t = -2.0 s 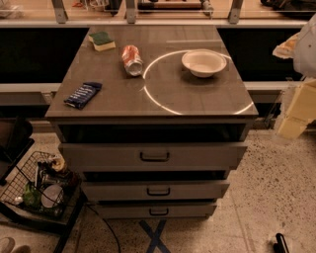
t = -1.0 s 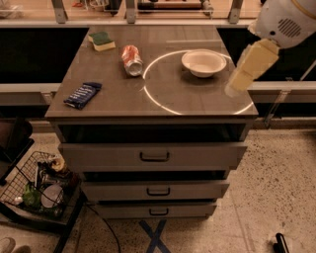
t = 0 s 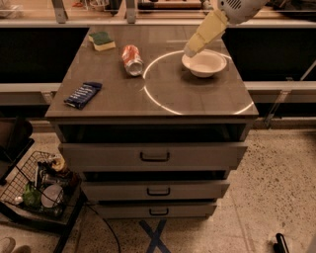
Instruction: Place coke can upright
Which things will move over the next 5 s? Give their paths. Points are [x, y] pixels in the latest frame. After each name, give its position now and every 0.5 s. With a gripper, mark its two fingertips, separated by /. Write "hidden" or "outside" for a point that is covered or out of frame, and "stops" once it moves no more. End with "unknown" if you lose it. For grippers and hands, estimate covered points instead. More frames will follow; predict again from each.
robot gripper: [187, 54]/[222, 8] [173, 54]/[212, 11] [154, 53]/[196, 14] [141, 49]/[185, 18] [128, 46]/[177, 25] [121, 51]/[170, 33] [115, 54]/[161, 39] [114, 56]/[160, 41] [114, 59]/[159, 45] [114, 61]/[157, 49] [112, 64]/[155, 52]

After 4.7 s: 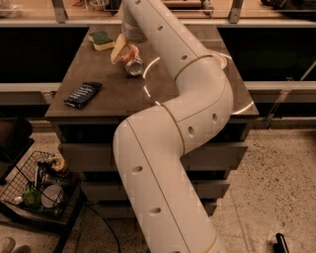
robot gripper: [114, 62]/[157, 50] [111, 65]/[154, 53] [109, 67]/[151, 56] [108, 70]/[150, 59] [108, 70]/[149, 60] [105, 66]/[148, 56] [105, 65]/[148, 55] [105, 67]/[149, 57] [104, 70]/[147, 60] [110, 69]/[144, 60] [116, 68]/[141, 61]

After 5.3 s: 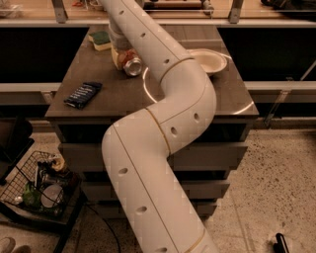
red coke can: [130, 60] [129, 58] [128, 55] [134, 41] [141, 27] [147, 17] [146, 13] [148, 9] [152, 6] [157, 3] [162, 1]
robot gripper: [119, 68]/[139, 61] [118, 65]/[138, 59] [117, 62]/[138, 56] [121, 46]/[144, 40] [128, 31]/[152, 24] [132, 20]/[157, 14] [132, 17]/[157, 10] [133, 12]/[160, 5] outside outside outside

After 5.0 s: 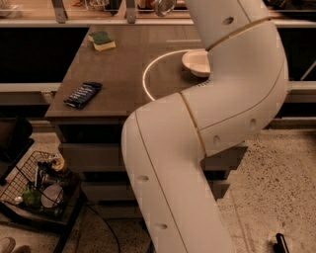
red coke can: [162, 1] hidden hidden hidden hidden hidden hidden hidden hidden [173, 1] [176, 8]

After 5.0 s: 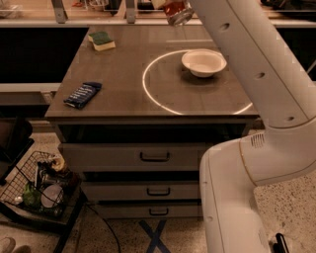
red coke can: [176, 8] [173, 13] [170, 16] [162, 20] [154, 23] [153, 26] [151, 31] [140, 49] [129, 66] [126, 68] [127, 72]
robot gripper: [160, 6]/[188, 1] [158, 11]/[185, 5] [156, 14]/[183, 8] [148, 22]/[175, 16] [140, 30]/[167, 24] [139, 33]/[165, 28] [138, 38]/[163, 34] [127, 53]/[154, 50] [115, 68]/[144, 67] [112, 70]/[140, 68] [114, 73]/[140, 71]

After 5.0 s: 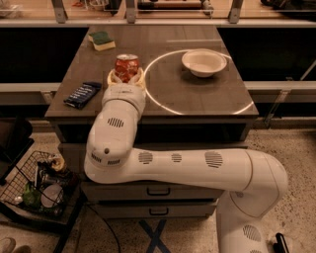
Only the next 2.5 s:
red coke can: [127, 72] [129, 73] [130, 77] [129, 82] stops
robot gripper: [114, 73]/[140, 71] [117, 72]/[143, 71] [117, 76]/[143, 75] [117, 81]/[143, 81] stops

